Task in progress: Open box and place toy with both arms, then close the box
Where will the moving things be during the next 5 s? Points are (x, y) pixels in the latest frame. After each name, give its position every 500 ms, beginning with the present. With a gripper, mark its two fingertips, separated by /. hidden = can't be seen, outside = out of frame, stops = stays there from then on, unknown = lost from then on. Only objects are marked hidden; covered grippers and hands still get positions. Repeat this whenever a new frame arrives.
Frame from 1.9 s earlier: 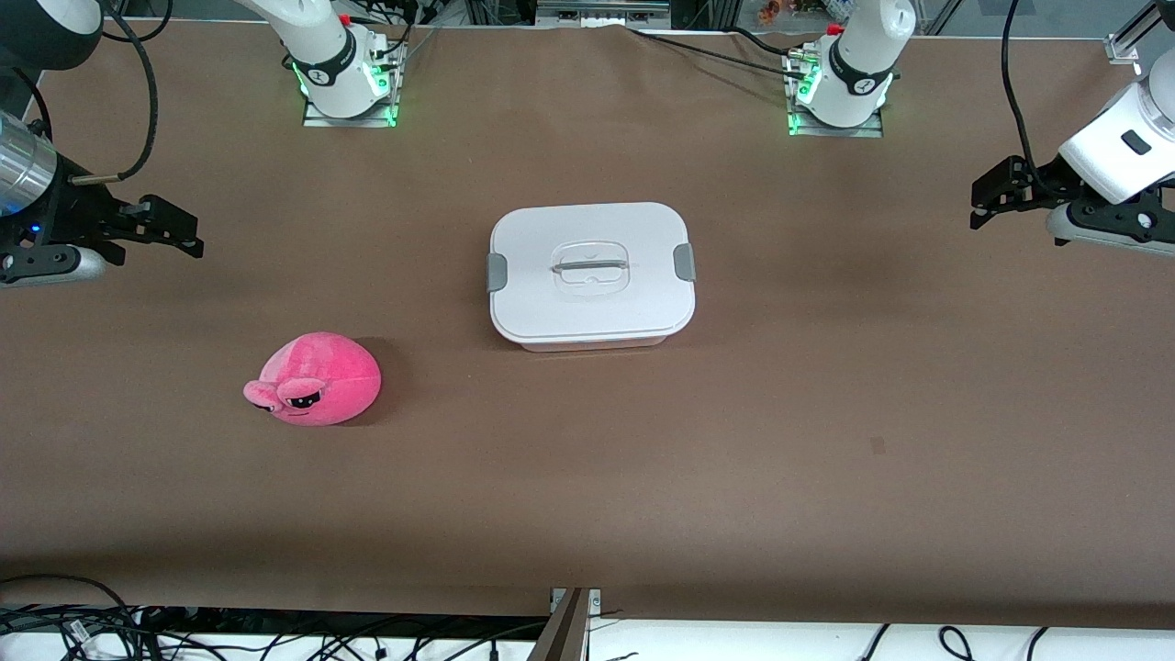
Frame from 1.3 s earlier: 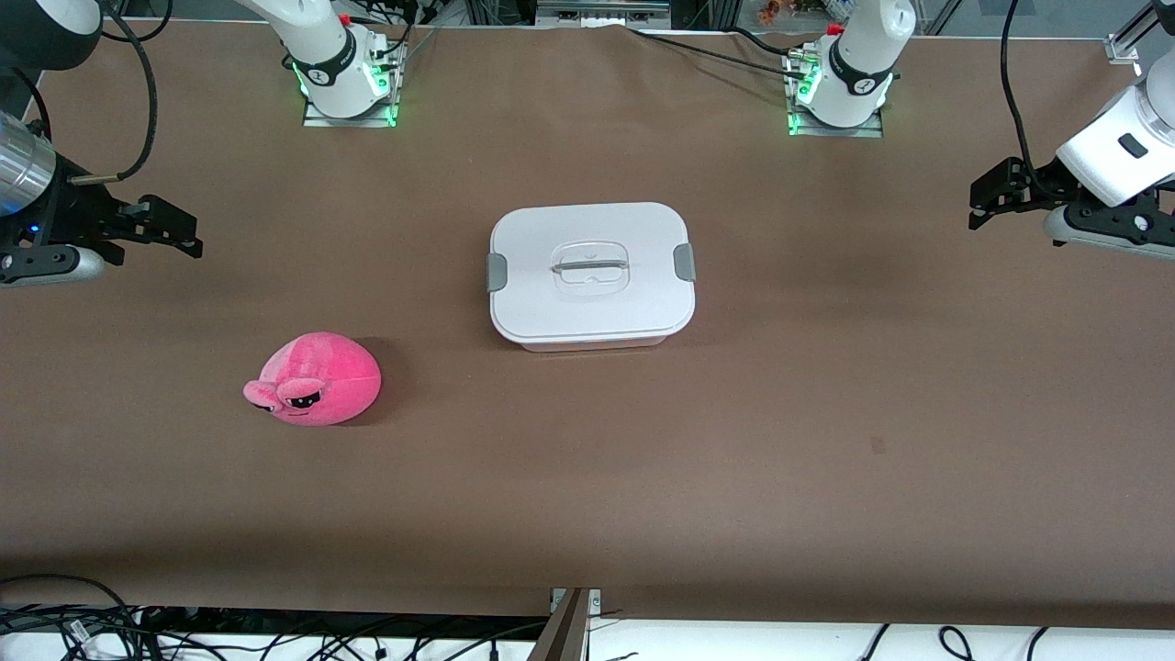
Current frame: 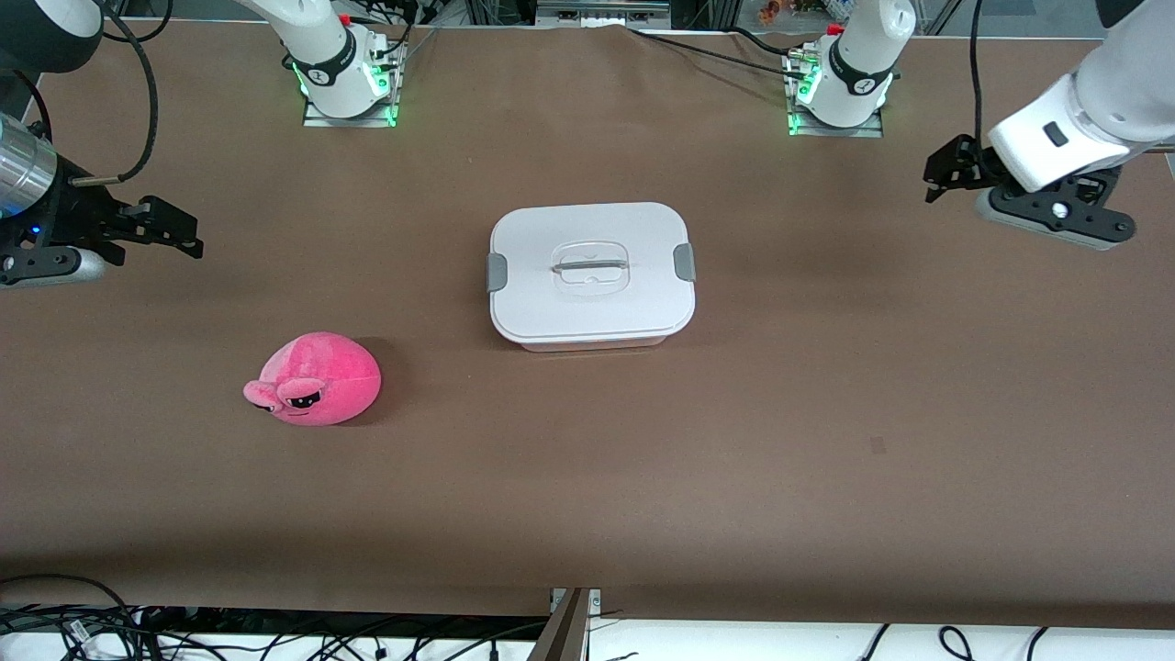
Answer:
white box lid with handle: (591, 272) (591, 272) (591, 272) (591, 272) (591, 272) (591, 272) (606, 257) (706, 244) (874, 273) (948, 277) (974, 278)
pink plush toy: (316, 378) (316, 378) (316, 378) (316, 378) (316, 378) (316, 378) (315, 379) (324, 372) (382, 336) (477, 285) (524, 272)
robot's left gripper: (930, 199)/(1004, 220) (846, 196)/(908, 230) (665, 196)/(707, 244) (596, 221)/(616, 272) (590, 243)/(599, 288) (590, 262)/(591, 268) (584, 244)/(584, 248) (698, 224)/(698, 229) (906, 275)/(907, 280) (987, 279)/(988, 284) (988, 278)/(989, 283)
robot's right gripper: (125, 258)/(197, 251) (149, 273)/(217, 267) (189, 317)/(252, 312) (250, 357)/(306, 351) (263, 366)/(318, 360) (283, 368)/(313, 365) (292, 369)/(297, 368) (285, 363)/(290, 361) (354, 322)/(357, 318) (470, 263)/(470, 258) (529, 247)/(529, 243)

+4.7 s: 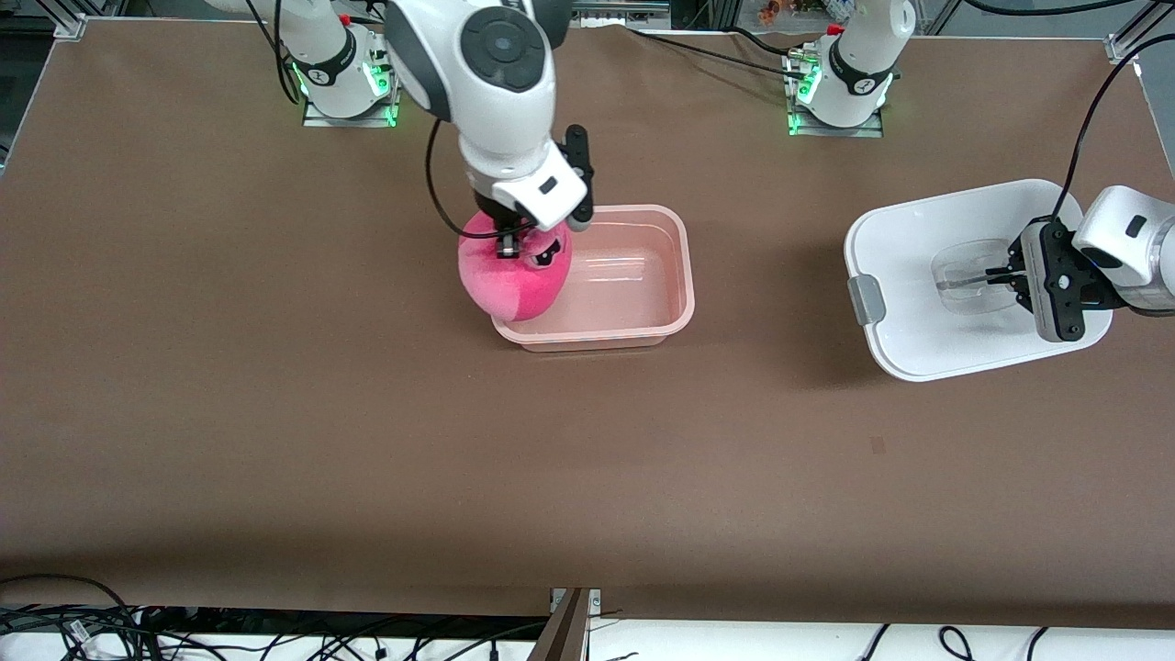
white box lid with handle: (977, 279) (972, 277) (969, 275) (969, 275) (968, 274) (913, 267) (762, 254) (637, 263) (600, 271) (593, 273) (589, 268)
pink plush toy: (514, 264) (531, 277) (553, 285) (583, 286) (597, 286) (607, 285) (610, 285) hidden hidden hidden hidden
robot's left gripper: (993, 279)/(994, 284) (988, 278)/(989, 283) (987, 274)/(988, 279) (987, 274)/(987, 279) (986, 274)/(987, 278) (945, 269)/(945, 274) (773, 246)/(773, 251) (627, 269)/(627, 273) (598, 267)/(598, 272) stops
robot's right gripper: (506, 243)/(506, 239) (538, 258)/(538, 254) (548, 286)/(547, 281) (596, 330)/(597, 296) (599, 321)/(606, 274) (417, 336)/(460, 281) (149, 293)/(225, 248) (111, 218)/(188, 201) (107, 215)/(183, 208) (93, 215)/(170, 209) (88, 216)/(166, 211)

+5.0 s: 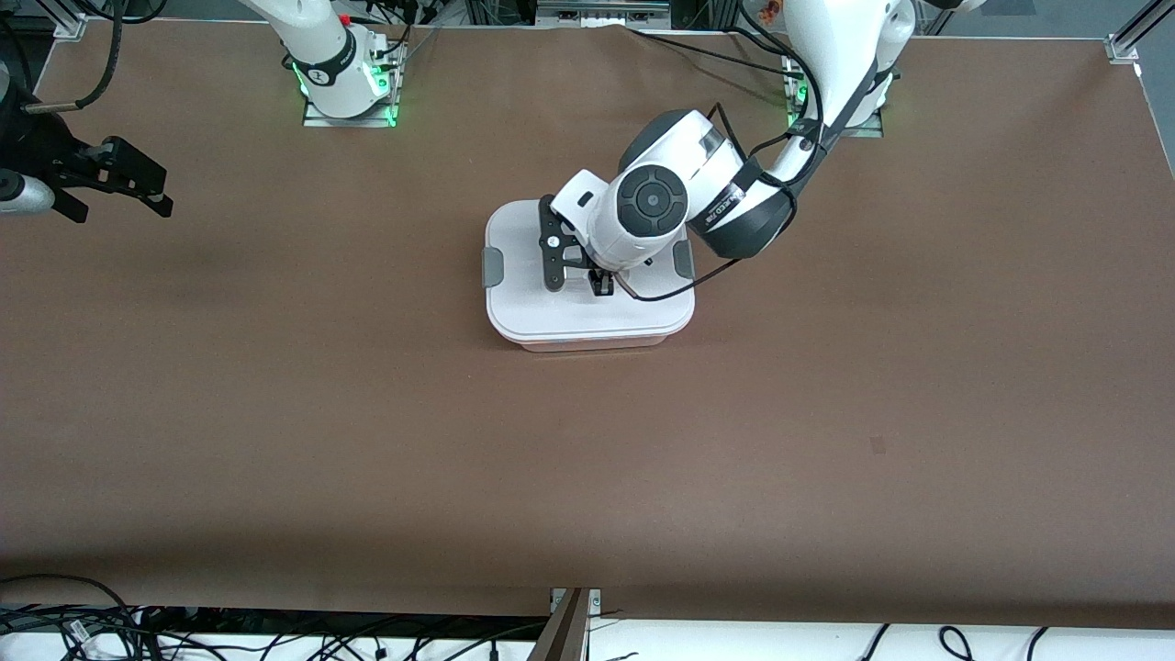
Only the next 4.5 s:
robot's left gripper: (591, 263)/(591, 267) (592, 264)/(593, 268) (592, 266)/(592, 270) (591, 268)/(592, 272) (591, 270)/(591, 274) (588, 273)/(589, 279) (615, 221)/(633, 266) (794, 232)/(854, 277) (922, 240)/(1006, 258) (962, 232)/(1041, 240)

